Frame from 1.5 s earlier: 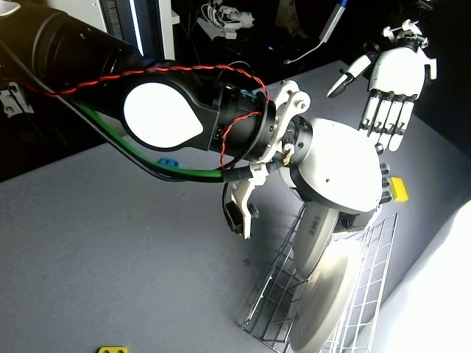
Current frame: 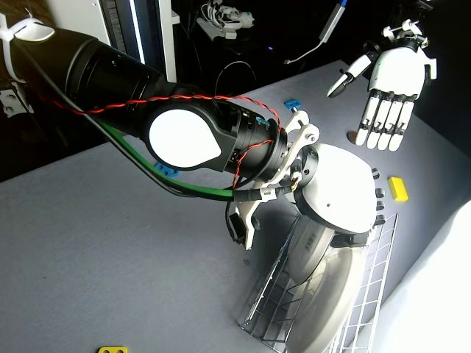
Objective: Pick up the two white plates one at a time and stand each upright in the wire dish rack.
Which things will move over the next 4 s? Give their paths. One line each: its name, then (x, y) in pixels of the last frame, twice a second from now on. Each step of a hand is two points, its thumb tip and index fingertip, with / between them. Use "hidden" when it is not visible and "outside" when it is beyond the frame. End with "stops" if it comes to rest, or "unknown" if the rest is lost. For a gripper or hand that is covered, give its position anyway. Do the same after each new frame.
white plate: (313, 232) (311, 229) (311, 230) (319, 227) (311, 228) (312, 226) (313, 224) (313, 220) (313, 220)
left robot hand: (313, 208)/(344, 197) (311, 207)/(346, 197) (311, 207)/(347, 197) (318, 201)/(358, 193) (306, 204)/(346, 195) (308, 199)/(354, 191) (309, 193)/(361, 185) (302, 176)/(367, 167) (284, 147)/(370, 143)
right robot hand: (328, 96)/(359, 143) (328, 96)/(359, 143) (328, 96)/(358, 143) (327, 96)/(357, 143) (325, 95)/(355, 143) (324, 94)/(353, 142) (323, 93)/(351, 141) (317, 88)/(345, 136) (305, 80)/(336, 123)

